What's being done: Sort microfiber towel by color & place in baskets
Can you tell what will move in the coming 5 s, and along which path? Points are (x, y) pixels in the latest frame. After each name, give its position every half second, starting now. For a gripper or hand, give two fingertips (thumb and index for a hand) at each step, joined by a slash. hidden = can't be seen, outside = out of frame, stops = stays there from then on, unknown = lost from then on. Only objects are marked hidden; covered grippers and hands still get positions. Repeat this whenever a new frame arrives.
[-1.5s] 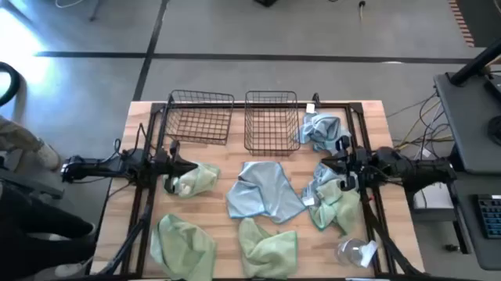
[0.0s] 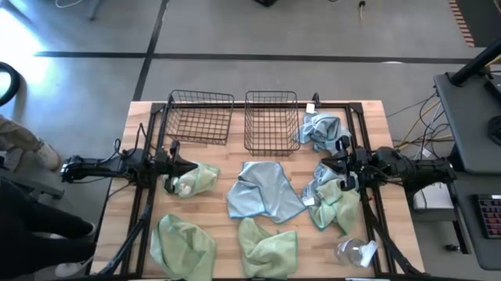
robot's left gripper: (197, 167)/(197, 167) (197, 167)/(197, 167) (197, 167)/(197, 167) (197, 167)/(197, 167) (197, 167)/(197, 167) (197, 167)/(197, 167) (197, 166)/(197, 166) (191, 156)/(191, 156) (179, 140)/(179, 140) stops
robot's right gripper: (318, 163)/(318, 162) (318, 163)/(318, 162) (318, 163)/(318, 162) (318, 163)/(318, 162) (318, 163)/(318, 162) (318, 163)/(318, 162) (318, 161)/(318, 161) (318, 157)/(318, 156) (318, 157)/(318, 156) (320, 150)/(320, 150) (320, 149)/(320, 148)

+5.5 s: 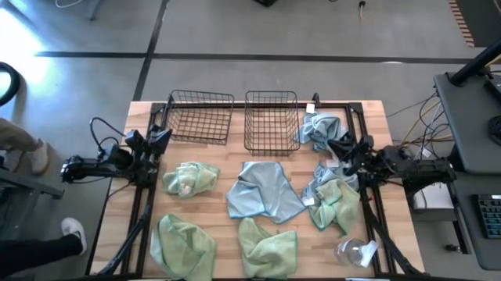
robot's left gripper: (172, 131)/(172, 131) (177, 126)/(177, 126) (185, 120)/(185, 120) (194, 119)/(194, 119) (204, 127)/(204, 127) (210, 130)/(210, 130) (209, 134)/(209, 134) stops
robot's right gripper: (323, 143)/(323, 143) (328, 138)/(328, 137) (322, 132)/(322, 131) (314, 129)/(314, 129) (324, 125)/(325, 125) (334, 118)/(335, 117) (335, 112)/(335, 111) (327, 118)/(327, 117) (326, 121)/(327, 121) (320, 111)/(320, 111) (321, 119)/(324, 115)

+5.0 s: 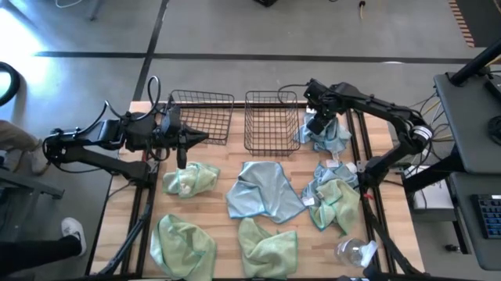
blue microfiber towel: (319, 129) (319, 129) (319, 129) (319, 129) (319, 129) (319, 128) (316, 124) (305, 115) (290, 101) (279, 98) (282, 126)
robot's left gripper: (209, 136)/(209, 136) (209, 136)/(209, 136) (211, 140)/(211, 140) (216, 145)/(216, 145) stops
robot's right gripper: (321, 119)/(324, 115) (322, 118)/(327, 112) (323, 118)/(329, 111) (321, 125)/(326, 118) (323, 122)/(326, 118) (324, 119)/(324, 119) (323, 109)/(323, 109) (307, 86)/(307, 86) (291, 80)/(291, 80) (280, 79)/(280, 79) (280, 101)/(280, 100)

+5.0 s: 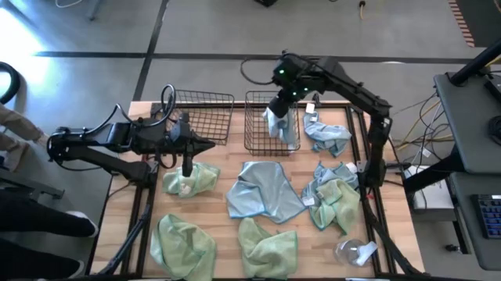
blue microfiber towel: (282, 126) (279, 128) (276, 130) (273, 133) stops
robot's right gripper: (280, 101)/(280, 100) (278, 112)/(278, 112) (278, 113)/(278, 113) (279, 114)/(279, 114) (280, 119)/(280, 118) (288, 121)/(290, 116) (292, 113)/(295, 108) (304, 123)/(307, 119) (320, 140)/(324, 136) (326, 141)/(329, 137) (322, 143)/(325, 139)

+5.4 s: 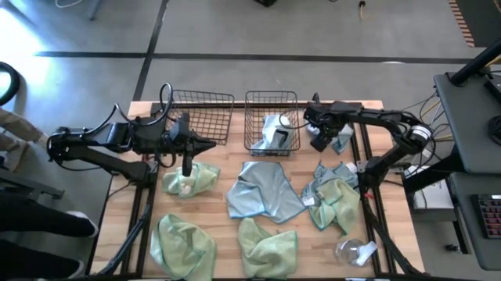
blue microfiber towel: (328, 135) (328, 135) (329, 134) (325, 130) (318, 124) (298, 103) (279, 111) (273, 127) (272, 132) stops
human hand: outside outside outside outside outside outside outside (9, 140)/(8, 148) (9, 124)/(7, 131) (6, 119)/(5, 126) (5, 119)/(4, 126)
robot's right gripper: (326, 137)/(330, 133) (327, 138)/(331, 135) (327, 141)/(329, 139) (329, 138)/(329, 138) (325, 110)/(325, 110) (309, 76)/(309, 76) (281, 85)/(281, 85) (279, 111)/(279, 111) (283, 117)/(285, 113) (293, 138)/(296, 132) (291, 167)/(294, 160)

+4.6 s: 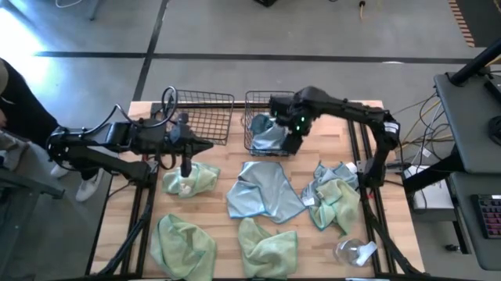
light blue microfiber towel: (264, 194) (264, 194) (264, 194) (264, 194) (264, 194) (264, 194) (264, 194) (264, 194) (258, 194) (251, 188) (251, 167)
human hand: (5, 119)/(4, 126) (6, 119)/(4, 126) (7, 121)/(6, 128) (21, 123)/(18, 130) (26, 129)/(24, 137) (27, 139)/(24, 147) (27, 149)/(24, 158) (39, 139)/(35, 148) outside outside outside
robot's left gripper: (213, 145)/(213, 145) (211, 147)/(211, 147) (201, 149)/(201, 149) (189, 145)/(189, 145) (189, 145)/(189, 145) (188, 146)/(188, 146) (187, 147)/(187, 147) (187, 147)/(187, 147) (186, 146)/(186, 146) (185, 146)/(185, 146) (181, 145)/(181, 145)
robot's right gripper: (294, 145)/(297, 139) (287, 171)/(290, 165) (274, 183)/(278, 178) (272, 189)/(276, 185) (281, 193)/(285, 188) (280, 197)/(284, 193) (277, 197)/(281, 194) (278, 196)/(279, 195) (270, 194)/(270, 194) (260, 173)/(260, 173) (258, 138)/(258, 138)

